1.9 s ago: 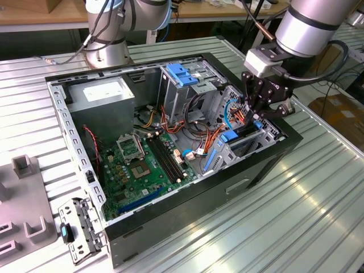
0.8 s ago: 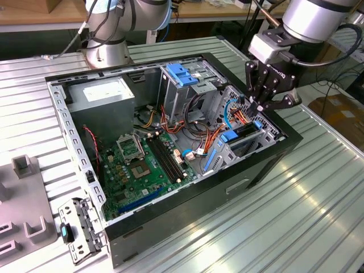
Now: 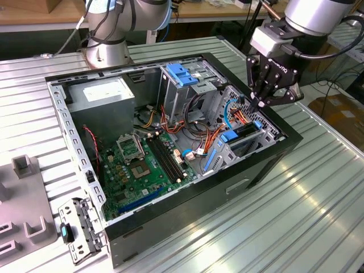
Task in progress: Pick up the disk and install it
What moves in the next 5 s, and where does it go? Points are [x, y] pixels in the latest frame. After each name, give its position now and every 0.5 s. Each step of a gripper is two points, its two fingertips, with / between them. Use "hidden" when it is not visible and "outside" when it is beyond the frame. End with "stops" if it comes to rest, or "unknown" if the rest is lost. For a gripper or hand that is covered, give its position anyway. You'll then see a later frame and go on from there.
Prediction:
gripper: [255, 109]/[255, 109] [253, 105]/[253, 105] [250, 100]/[250, 100] [246, 96]/[246, 96] [243, 95]/[244, 95] [244, 95]/[244, 95] [242, 94]/[246, 98] [241, 95]/[247, 100] [241, 98]/[248, 103] [244, 102]/[245, 102] [245, 103]/[247, 105]

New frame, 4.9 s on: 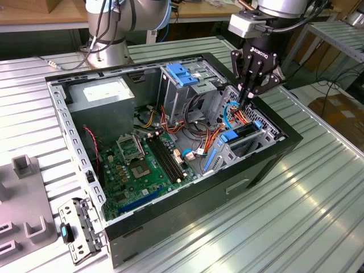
gripper: [245, 103]/[246, 104] [245, 105]/[249, 108] [246, 108]/[248, 109] [245, 109]/[248, 110] [245, 109]/[248, 111] [247, 112]/[249, 113] [247, 114]/[249, 115] [244, 115]/[246, 117] stops

